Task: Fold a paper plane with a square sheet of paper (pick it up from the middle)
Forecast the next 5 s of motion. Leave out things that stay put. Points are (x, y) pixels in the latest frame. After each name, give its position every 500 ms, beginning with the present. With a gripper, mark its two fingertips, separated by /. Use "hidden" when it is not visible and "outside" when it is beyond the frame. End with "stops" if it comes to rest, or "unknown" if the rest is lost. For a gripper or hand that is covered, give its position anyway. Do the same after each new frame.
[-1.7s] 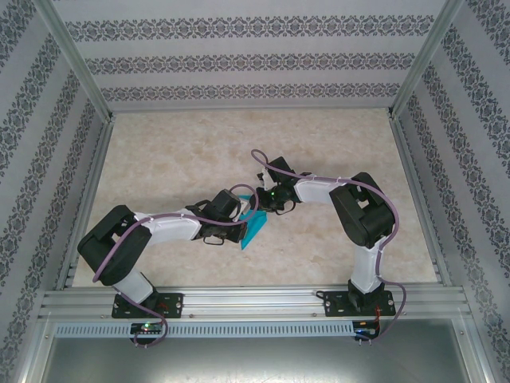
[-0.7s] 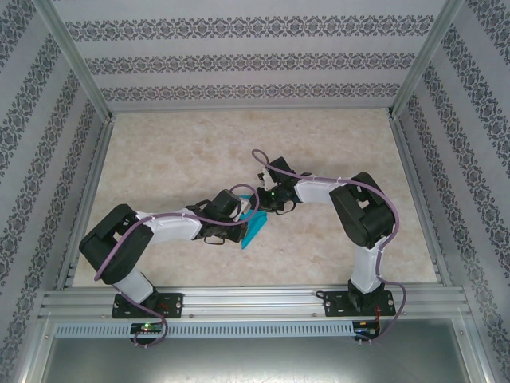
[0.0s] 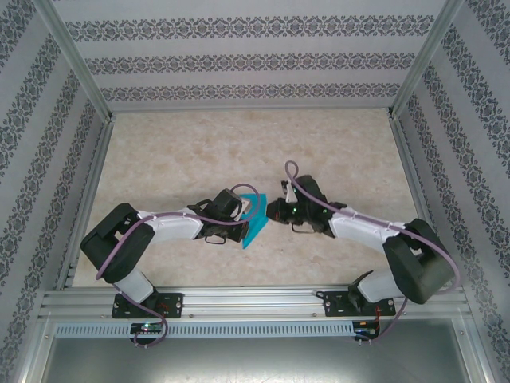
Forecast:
robot's right gripper: (266, 212)/(266, 213) (249, 241)/(249, 241) (244, 242)/(244, 242) (245, 243)/(245, 243) (252, 232)/(252, 232) (251, 236)/(251, 236) (253, 223)/(253, 223) (256, 226)/(256, 226) (256, 228)/(256, 228) (259, 217)/(259, 217) (261, 221)/(261, 221)

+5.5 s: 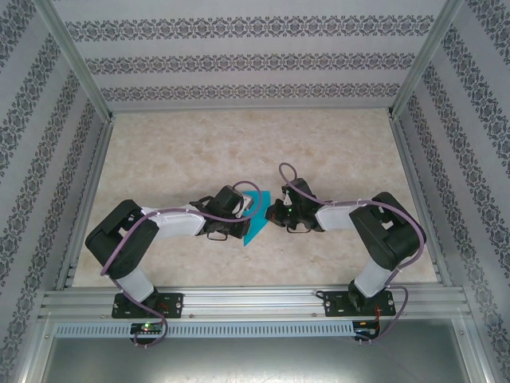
robot's right gripper: (266, 217)/(266, 217) (267, 212)/(267, 212) (267, 215)/(267, 215) (261, 221)/(261, 221) (257, 228)/(257, 228) (251, 229)/(251, 229) (254, 236)/(254, 236) (251, 237)/(251, 237) (248, 237)/(248, 237) (247, 241)/(247, 241) (243, 243)/(243, 243)

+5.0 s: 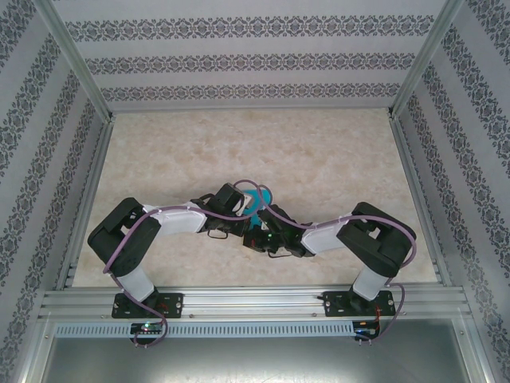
robot's left gripper: (247, 228)/(248, 228) (247, 228)/(248, 228) (248, 228)/(248, 228) (248, 228)/(248, 228) (248, 228)/(248, 228) (248, 228)/(248, 228) (247, 222)/(252, 224) (244, 211)/(250, 214) (250, 222)/(254, 223) (246, 222)/(248, 223) (242, 222)/(249, 225)
robot's right gripper: (243, 243)/(243, 243) (261, 218)/(261, 218) (260, 223)/(260, 223) (265, 216)/(265, 216) (266, 210)/(266, 210) (267, 214)/(267, 214) (271, 210)/(273, 212) (268, 213)/(272, 216) (259, 214)/(264, 217) (255, 211)/(260, 213) (253, 213)/(254, 213)

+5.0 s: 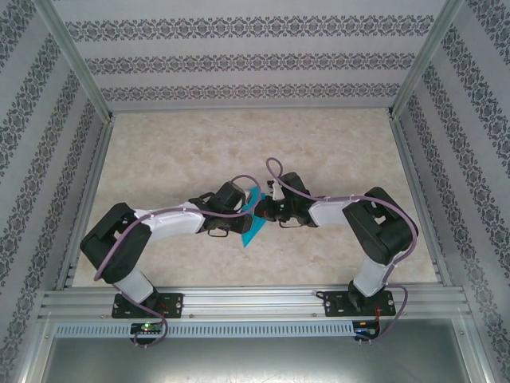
robot's left gripper: (242, 222)/(249, 224) (245, 228)/(255, 233) (245, 233)/(254, 239) (244, 235)/(254, 241) (247, 233)/(252, 236) (245, 231)/(250, 233) (242, 232)/(247, 234) (243, 234)/(244, 234) (235, 234)/(236, 235) (240, 232)/(241, 232) (243, 232)/(244, 232)
robot's right gripper: (254, 213)/(254, 213) (254, 216)/(254, 216) (258, 217)/(260, 218) (259, 212)/(262, 214) (257, 212)/(260, 215) (258, 213)/(261, 215) (257, 212)/(260, 214) (256, 212)/(260, 214) (263, 203)/(271, 206) (263, 212)/(271, 214) (260, 215)/(267, 217)

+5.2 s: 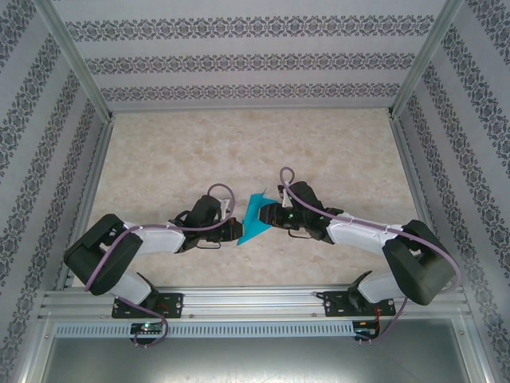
robot's left gripper: (243, 231)/(244, 231) (242, 232)/(245, 231) (241, 232)/(248, 233) (234, 225)/(244, 228) (237, 231)/(249, 236) (240, 231)/(251, 237) stops
robot's right gripper: (260, 215)/(266, 217) (257, 216)/(265, 218) (249, 216)/(259, 220) (250, 216)/(254, 218) stops

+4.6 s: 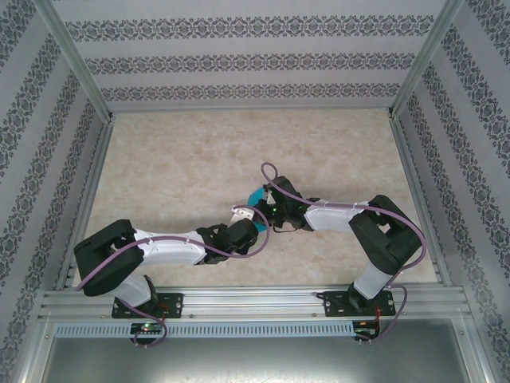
teal folded paper: (257, 214) (257, 214) (251, 215) (249, 215) (246, 213) (243, 212) (242, 210) stops
robot's left gripper: (240, 231)/(246, 234) (242, 233)/(243, 233) (237, 232)/(237, 232) (236, 234)/(237, 234) (234, 231)/(234, 231) stops
robot's right gripper: (250, 218)/(251, 218) (249, 214)/(253, 216) (264, 204)/(272, 206) (253, 216)/(256, 217) (240, 212)/(242, 213) (236, 213)/(238, 213) (236, 213)/(238, 213) (237, 210)/(239, 211) stops

